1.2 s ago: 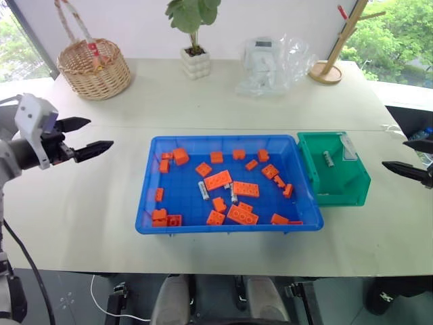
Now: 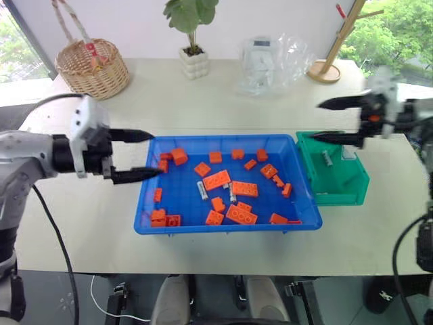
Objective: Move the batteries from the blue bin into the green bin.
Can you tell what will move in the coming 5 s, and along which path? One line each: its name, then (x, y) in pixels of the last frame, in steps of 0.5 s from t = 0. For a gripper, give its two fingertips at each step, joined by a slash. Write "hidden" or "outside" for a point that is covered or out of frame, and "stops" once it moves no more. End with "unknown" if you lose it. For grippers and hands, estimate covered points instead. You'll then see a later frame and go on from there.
grey AA battery: (203, 190) (203, 190) (203, 190) (201, 185) (209, 144) hidden hidden hidden hidden (326, 171) hidden
grey AA battery: (225, 180) hidden hidden hidden (229, 181) (227, 181) (226, 180) (225, 180) hidden (225, 178) (233, 174)
left gripper: (154, 137)/(164, 171) (165, 160)/(169, 196) (167, 169)/(171, 205) (169, 166)/(173, 202) (175, 162)/(178, 200) (179, 162)/(181, 198) (183, 161)/(185, 197) (183, 162)/(186, 197) (181, 161)/(185, 197) (182, 156)/(185, 192) (182, 156)/(186, 192)
right gripper: (317, 106)/(309, 136) (238, 148)/(242, 180) (195, 181)/(205, 210) (192, 173)/(200, 199) (205, 133)/(206, 157) (209, 144)/(211, 171) (214, 155)/(217, 185) (213, 167)/(217, 194) (189, 178)/(195, 194) (184, 170)/(189, 186) (227, 151)/(229, 171)

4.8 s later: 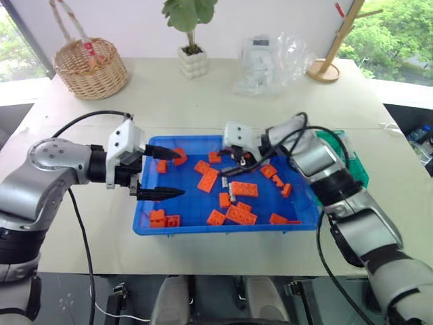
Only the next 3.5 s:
grey AA battery: hidden hidden hidden (331, 173) hidden hidden hidden (323, 169)
grey AA battery: (224, 179) (247, 166) (269, 153) (312, 148) hidden hidden hidden (327, 186)
grey AA battery: (232, 192) (243, 193) (254, 193) (261, 193) (259, 193) (257, 192) (283, 177) (326, 151)
long orange brick: (244, 189) (257, 190) (270, 191) (278, 192) (276, 191) stops
left gripper: (182, 156)/(185, 192) (183, 156)/(186, 192) (184, 156)/(187, 191) (184, 156)/(187, 191) (188, 156)/(191, 192) (192, 156)/(194, 192) (190, 154)/(193, 189) (187, 150)/(191, 184)
right gripper: (216, 154)/(220, 175) (243, 146)/(242, 166) (269, 138)/(264, 157) (315, 139)/(305, 158) (287, 158)/(284, 180) (259, 176)/(263, 201) (282, 165)/(278, 187) (329, 142)/(314, 160)

